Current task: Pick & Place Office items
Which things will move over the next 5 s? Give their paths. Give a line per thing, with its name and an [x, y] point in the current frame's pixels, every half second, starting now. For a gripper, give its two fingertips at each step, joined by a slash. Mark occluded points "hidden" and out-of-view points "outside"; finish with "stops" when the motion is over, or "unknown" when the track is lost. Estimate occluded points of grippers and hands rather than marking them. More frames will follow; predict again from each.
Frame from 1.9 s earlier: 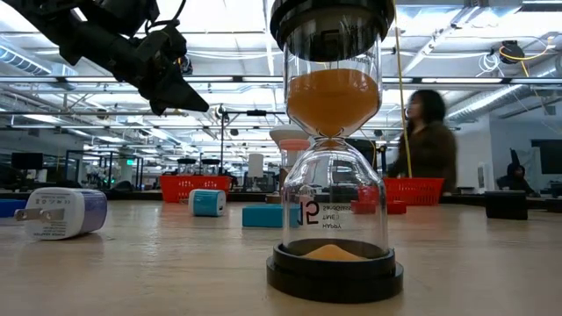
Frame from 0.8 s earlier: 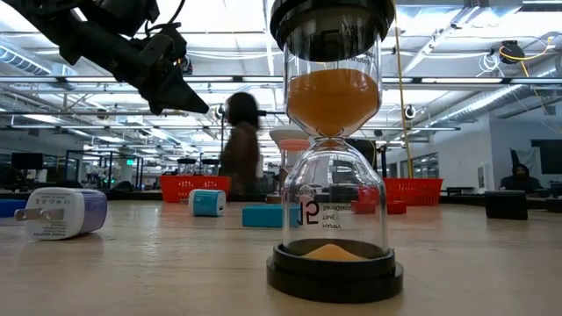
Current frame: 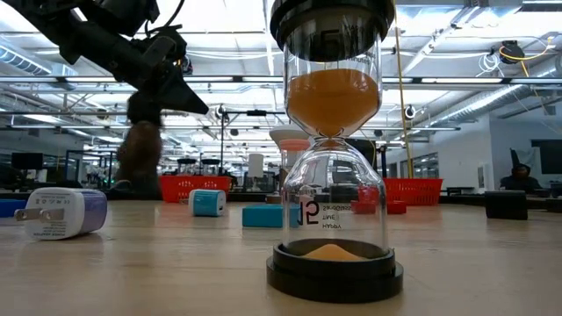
robot's left gripper: [209, 110]/[209, 110] [209, 111]/[209, 111] [209, 111]/[209, 110] [214, 104]/[214, 104] [217, 97]/[217, 97] [205, 100]/[205, 100] [221, 69]/[222, 68] [199, 90]/[199, 90] [175, 93]/[175, 93] [156, 96]/[156, 96] [151, 92]/[151, 92]
robot's right gripper: outside outside outside outside [420, 129]/[420, 129] [378, 129]/[378, 129] stops

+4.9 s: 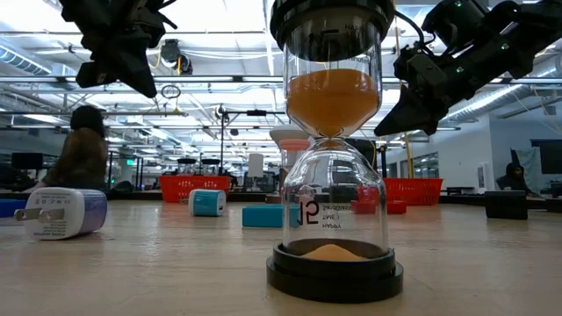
robot's left gripper: [155, 96]/[155, 96] [143, 90]/[144, 90] [124, 83]/[124, 83] [63, 92]/[63, 92] [12, 83]/[12, 82] outside outside outside outside outside outside

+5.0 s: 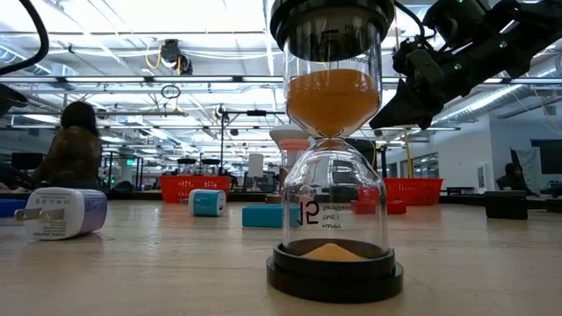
white USB charger: hidden hidden [105, 126] [234, 98] [259, 92] [259, 92] [258, 92] [260, 90] [270, 84] [287, 86] [334, 120]
robot's left gripper: outside outside [97, 138]/[104, 129] [232, 108]/[236, 102] [258, 103]/[259, 96] [257, 103]/[258, 96] [256, 106]/[256, 100] [257, 103]/[258, 96] [248, 105]/[252, 94] [228, 113]/[236, 101] [236, 94]/[237, 94]
robot's right gripper: [372, 124]/[372, 124] [372, 124]/[372, 124] [372, 124]/[372, 124] [368, 105]/[368, 105] [329, 53]/[331, 69] [274, 56]/[274, 72] [266, 77]/[266, 86] [259, 73]/[259, 74] [262, 69]/[262, 69] [283, 69]/[283, 70] [336, 94]/[337, 94]

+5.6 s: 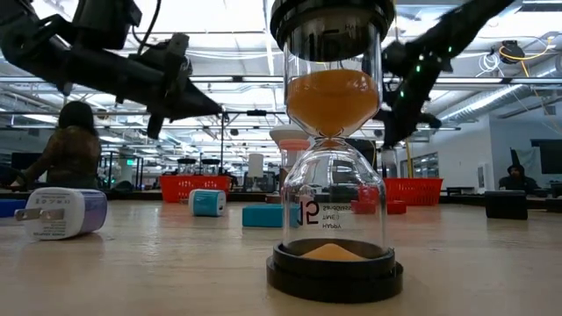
white USB charger: [390, 161] [393, 177] hidden hidden hidden hidden hidden hidden hidden hidden hidden
robot's left gripper: [222, 108]/[222, 108] [223, 106]/[223, 106] [222, 108]/[223, 108] [222, 109]/[223, 109] [222, 109]/[223, 108] [222, 109]/[223, 108] [222, 109]/[223, 109] [224, 111]/[224, 110] [224, 109]/[224, 109] [222, 97]/[222, 97] [210, 88]/[211, 87]
robot's right gripper: [385, 146]/[385, 146] [392, 172]/[393, 172] [397, 180]/[397, 180] [398, 184]/[399, 184] [397, 187]/[402, 187] [390, 160]/[399, 161] [375, 115]/[376, 116] [369, 112]/[369, 112] [366, 130]/[366, 130] [369, 139]/[370, 139] [383, 156]/[386, 158]

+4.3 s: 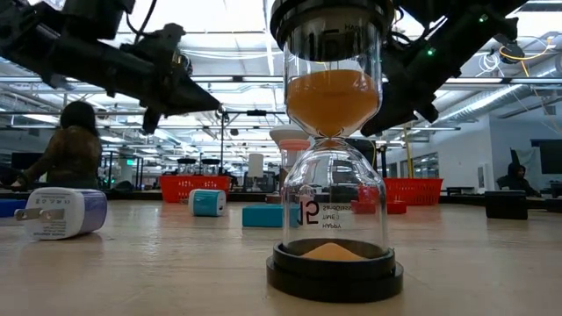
teal rectangular block: [270, 216] [270, 216] [270, 216] [270, 216] [270, 216] [270, 216] [270, 216] [270, 216] [314, 214] [349, 214] [357, 194]
robot's left gripper: [221, 103]/[221, 103] [219, 76]/[220, 76] [199, 115]/[199, 115] [190, 131]/[190, 131] [183, 138]/[183, 138] [172, 148]/[172, 148] [162, 149]/[162, 149] [150, 148]/[150, 147] stops
robot's right gripper: [366, 133]/[366, 133] [384, 156]/[384, 156] [383, 159]/[393, 165] [385, 135]/[400, 148] [387, 137]/[398, 147] [355, 108]/[361, 114] [279, 136]/[301, 148] [258, 180]/[310, 202] [318, 207]/[359, 214] [332, 174]/[382, 183] [351, 196]/[403, 202]

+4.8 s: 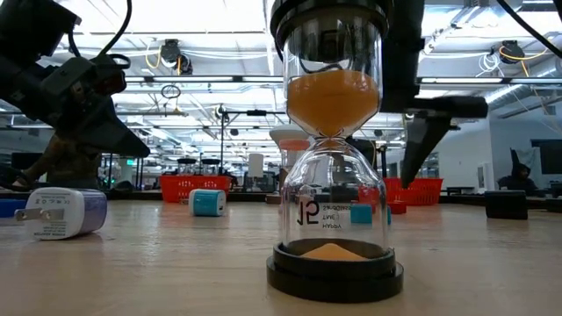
teal rectangular block: [370, 213] [337, 164] [304, 115] [278, 76] hidden hidden hidden [270, 9] [277, 64] [293, 124] [311, 165]
robot's left gripper: [148, 152]/[148, 152] [149, 152]/[149, 152] [150, 150]/[150, 149] [204, 49]/[202, 36] outside outside outside outside [280, 72]/[286, 51] [333, 147]/[349, 136] [345, 194]/[364, 188]
robot's right gripper: [363, 180]/[415, 182] [372, 210]/[417, 212] [364, 185]/[390, 189] [272, 52]/[288, 73] outside/[285, 7] outside outside outside/[311, 15] [382, 11]/[383, 24] [389, 23]/[389, 24] [391, 22]/[391, 22]

